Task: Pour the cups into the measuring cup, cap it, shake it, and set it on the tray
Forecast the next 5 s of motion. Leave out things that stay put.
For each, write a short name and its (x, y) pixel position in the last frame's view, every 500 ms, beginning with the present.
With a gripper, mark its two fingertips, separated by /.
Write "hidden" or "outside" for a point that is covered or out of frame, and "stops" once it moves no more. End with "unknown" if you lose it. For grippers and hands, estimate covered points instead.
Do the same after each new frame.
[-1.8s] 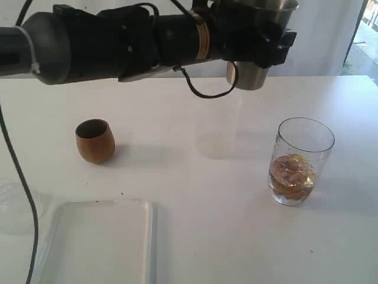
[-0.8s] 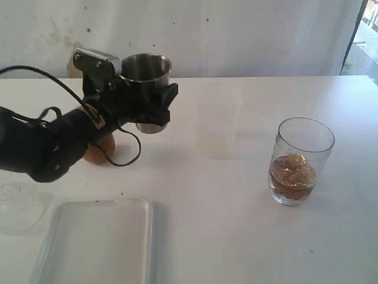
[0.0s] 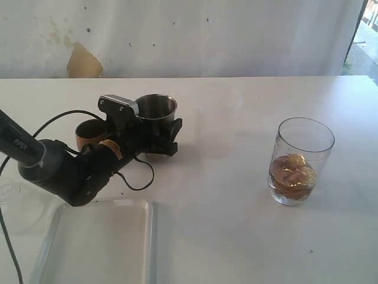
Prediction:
robot's left gripper: (153, 111)/(182, 121) (149, 106)/(186, 122) (148, 101)/(187, 119) (138, 83)/(180, 101) (118, 36)/(168, 52) outside/(51, 15) (19, 53)/(38, 57) outside outside outside outside/(12, 193)

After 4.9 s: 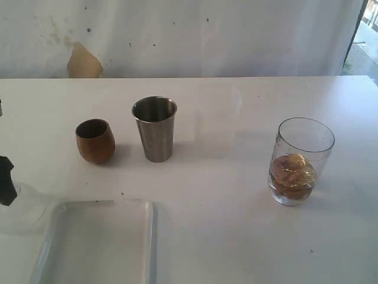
clear dome lid: (17, 206) (19, 194) (21, 181) (24, 169) (148, 168) (214, 210) (213, 219) (214, 222) stops
robot's left gripper: outside/(10, 196) outside/(18, 184) outside/(22, 189) (5, 146)/(27, 154) (124, 139)/(144, 153) (201, 185)/(221, 202) (203, 182)/(227, 205) (206, 161)/(219, 174) (163, 136)/(163, 136) (24, 96)/(24, 96) outside

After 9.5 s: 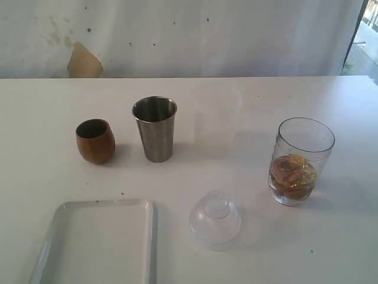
clear dome lid: (215, 221) (215, 221) (215, 221) (215, 221) (215, 221) (216, 218) (229, 191) (276, 141) (318, 127) (316, 130) (313, 127)
robot's right gripper: outside outside (256, 171)/(278, 151) (199, 211)/(226, 186) (203, 219)/(228, 195) (207, 221)/(226, 203) (215, 184)/(235, 166) (267, 133)/(291, 114) (315, 116)/(343, 103) (310, 122)/(337, 112) (306, 116)/(333, 105)

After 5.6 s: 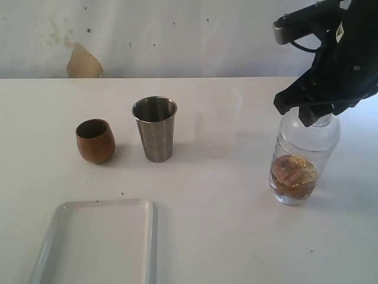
robot's right gripper: (303, 122)/(330, 111) (300, 124)/(325, 114) (295, 127)/(330, 112) (296, 122)/(331, 107) (297, 118)/(331, 103) (300, 106)/(332, 92) (323, 84)/(329, 82) (324, 88)/(324, 88) (318, 92)/(318, 92) (315, 89)/(315, 89) (314, 94)/(314, 94)

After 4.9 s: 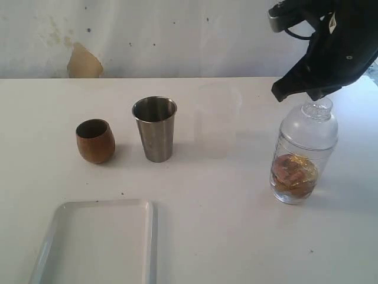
robot's right gripper: (312, 95)/(312, 95) (315, 102)/(315, 102) (312, 111)/(312, 111) (310, 106)/(310, 106) (310, 84)/(311, 84) (293, 44)/(361, 20) (296, 88)/(366, 72) (284, 166)/(342, 153) (291, 176)/(349, 167) (279, 177)/(334, 164) (270, 161)/(323, 153)

